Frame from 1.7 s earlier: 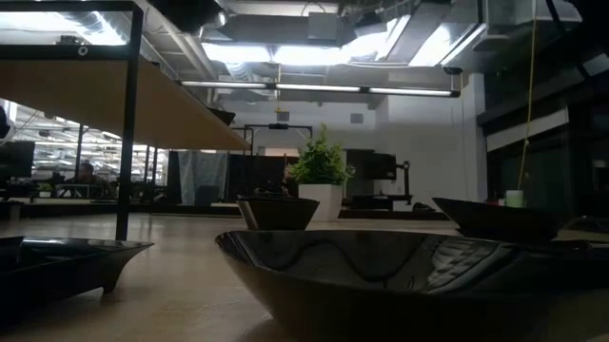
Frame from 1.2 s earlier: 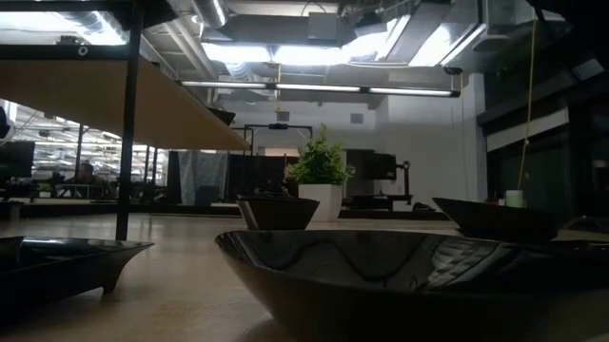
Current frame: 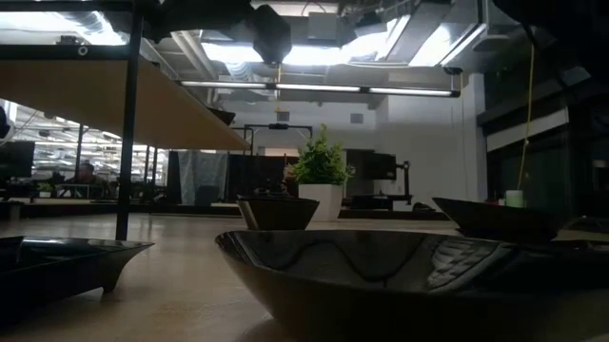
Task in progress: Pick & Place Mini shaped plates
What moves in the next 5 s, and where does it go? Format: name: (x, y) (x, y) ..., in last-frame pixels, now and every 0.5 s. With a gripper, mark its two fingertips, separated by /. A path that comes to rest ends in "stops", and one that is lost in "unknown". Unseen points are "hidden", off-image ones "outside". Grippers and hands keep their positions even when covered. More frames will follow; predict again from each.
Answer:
small black plate: (124, 19) (106, 25) hidden hidden hidden hidden hidden hidden hidden hidden hidden
robot's right gripper: (157, 25)/(156, 24) (141, 45)/(138, 41) (149, 56)/(145, 51) (158, 67)/(153, 62) (191, 91)/(187, 88) (271, 71)/(267, 73) (335, 86)/(331, 90) (381, 123)/(377, 127) (358, 124)/(355, 129) (317, 151)/(315, 152) (255, 164)/(258, 163)

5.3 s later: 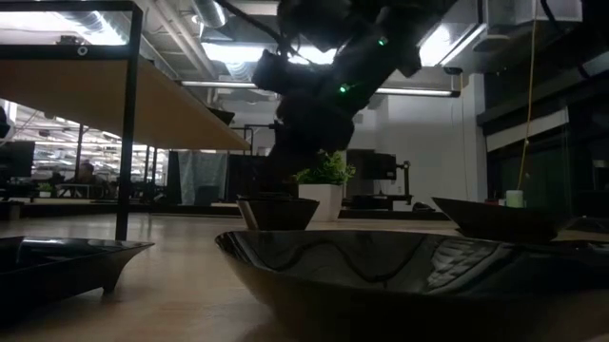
shallow black mini plate: (272, 198) (272, 198) (272, 198) (271, 195) (270, 192) (268, 193) (266, 192) (270, 165) (277, 116) (243, 86) (191, 68)
robot's right gripper: (255, 185)/(258, 182) (253, 180)/(256, 177) (255, 186)/(258, 183) (257, 187)/(259, 184) (259, 205)/(261, 201) (264, 203)/(265, 199) (266, 195)/(267, 195) (268, 155)/(268, 155) (268, 106)/(268, 106) (242, 79)/(242, 79) (192, 57)/(192, 57)

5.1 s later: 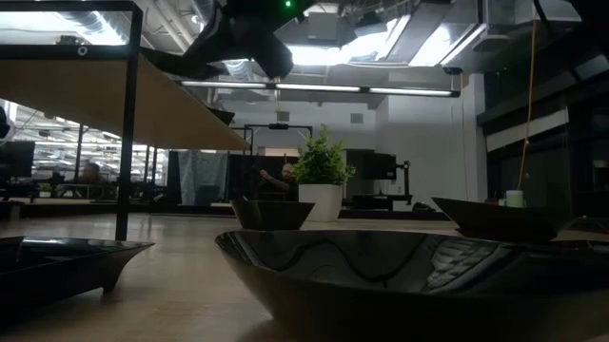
shallow black mini plate: (181, 65) (166, 50) (164, 76) hidden hidden hidden hidden hidden hidden hidden hidden
square black mini bowl: (273, 215) (273, 215) (273, 215) (273, 215) (273, 215) (273, 215) (273, 215) (273, 215) (273, 215) (273, 215) (286, 214)
robot's right gripper: (190, 59)/(190, 59) (182, 44)/(182, 44) (169, 66)/(169, 65) (175, 78)/(175, 76) (181, 34)/(181, 36) (254, 60)/(252, 64) (314, 88)/(314, 89) (307, 138)/(303, 139) (287, 194)/(280, 185) (286, 210)/(282, 202) (285, 207)/(284, 206)

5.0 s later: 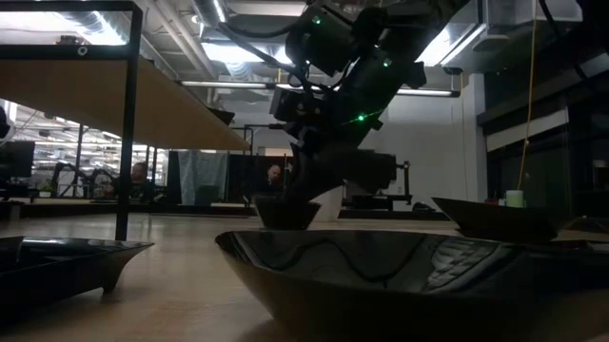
square black mini bowl: (286, 214) (286, 206) (286, 162) (289, 147) (292, 131) (272, 118) (246, 106) (220, 94) (216, 99) (218, 108) (219, 115)
robot's right gripper: (285, 207)/(284, 206) (283, 196)/(282, 196) (282, 153)/(281, 152) (288, 118)/(288, 118) (290, 121)/(290, 121) (269, 98)/(269, 98) (227, 59)/(227, 59) (219, 74)/(219, 74) (214, 81)/(214, 80) (215, 85)/(216, 83) (219, 63)/(219, 63)

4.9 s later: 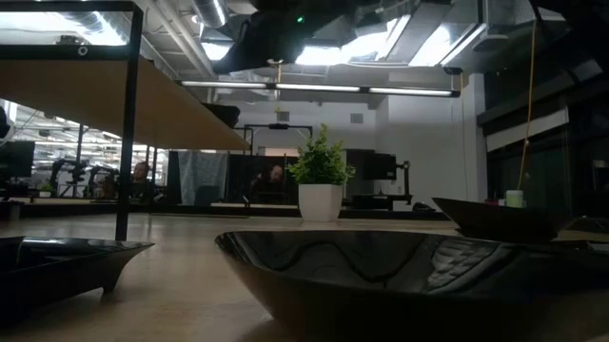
robot's right gripper: (217, 68)/(216, 67) (225, 51)/(224, 53) (237, 59)/(238, 64) (346, 110)/(345, 113) (441, 113)/(433, 113) (458, 126)/(457, 125) (468, 166)/(471, 165) (471, 182)/(476, 180) (454, 182)/(465, 178) (447, 187)/(461, 183) (459, 215)/(470, 208)

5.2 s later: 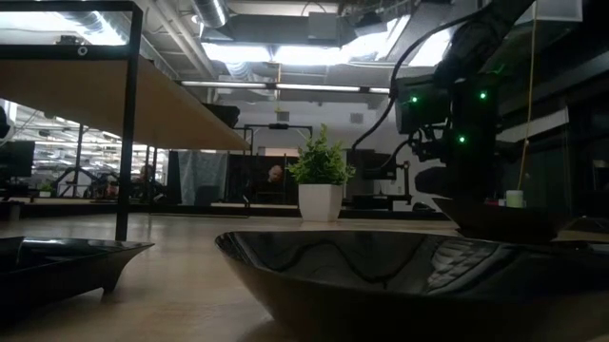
square black mini bowl: hidden (487, 205) (458, 171) (389, 119) (308, 71) (248, 55) (219, 62) (218, 84) (220, 97) (220, 113) (220, 113)
robot's right gripper: (463, 218)/(471, 213) (468, 210)/(469, 209) (449, 170)/(449, 170) (382, 90)/(382, 90) (305, 60)/(305, 60) (250, 53)/(250, 53) (217, 61)/(217, 61) (219, 84)/(219, 83) (219, 85)/(220, 83) (219, 86)/(221, 82) (212, 69)/(217, 68)

